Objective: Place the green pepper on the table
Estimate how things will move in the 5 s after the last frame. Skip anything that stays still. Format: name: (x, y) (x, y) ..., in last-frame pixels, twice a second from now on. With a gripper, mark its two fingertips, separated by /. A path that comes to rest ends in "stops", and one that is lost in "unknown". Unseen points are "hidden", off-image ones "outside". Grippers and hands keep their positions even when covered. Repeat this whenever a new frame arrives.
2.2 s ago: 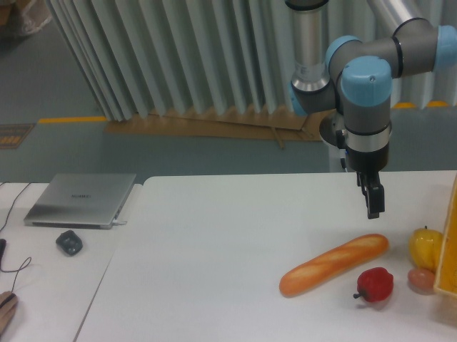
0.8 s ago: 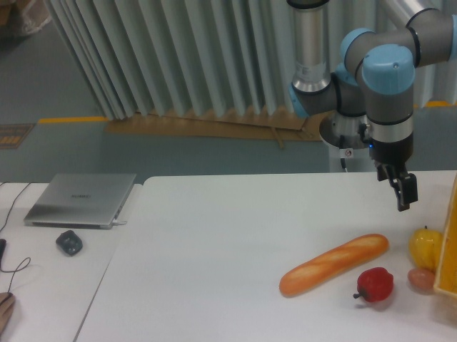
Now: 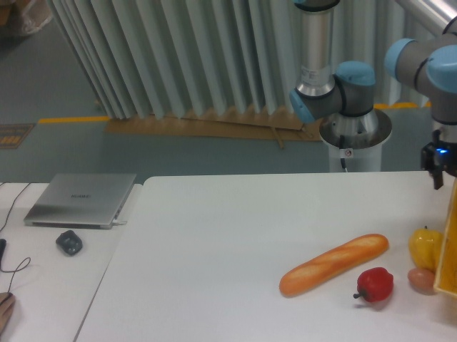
yellow bell pepper: (428, 249) (428, 249) (428, 249) (428, 249) (428, 249) (428, 249) (428, 249) (428, 249) (427, 249) (423, 247) (418, 244)

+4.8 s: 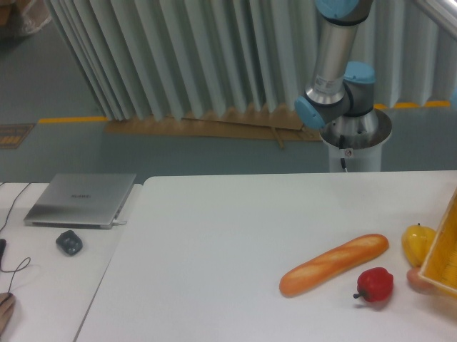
brown egg: (421, 279) (411, 274) stops

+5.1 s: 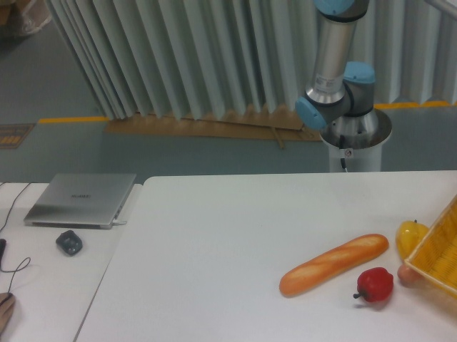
green bell pepper: hidden (443, 186) (398, 188) (357, 205) (320, 226) (313, 244) (330, 261) (343, 272) (349, 280) (308, 260) (281, 241)
black robot gripper: outside (456, 188)/(432, 175) (417, 194)/(387, 178) (373, 212)/(347, 198) (331, 234)/(313, 222) (325, 251)/(307, 239) (343, 267)/(322, 255) (357, 278)/(334, 265) (364, 285)/(341, 271) (320, 266)/(301, 254) (291, 247)/(276, 237)

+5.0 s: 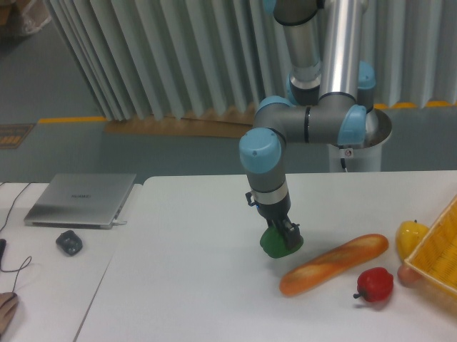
green bell pepper: (281, 241) (277, 240) (284, 243) (288, 245) stops
black robot gripper: (291, 247)/(276, 237) (288, 246)/(273, 236) (291, 247)/(275, 237) (304, 240)/(290, 228) (325, 224)/(313, 212) (359, 207)/(352, 198) (327, 188)/(328, 180) (337, 181)/(336, 173) (343, 181)/(342, 173) (349, 180)/(347, 172) (353, 180)/(350, 172)

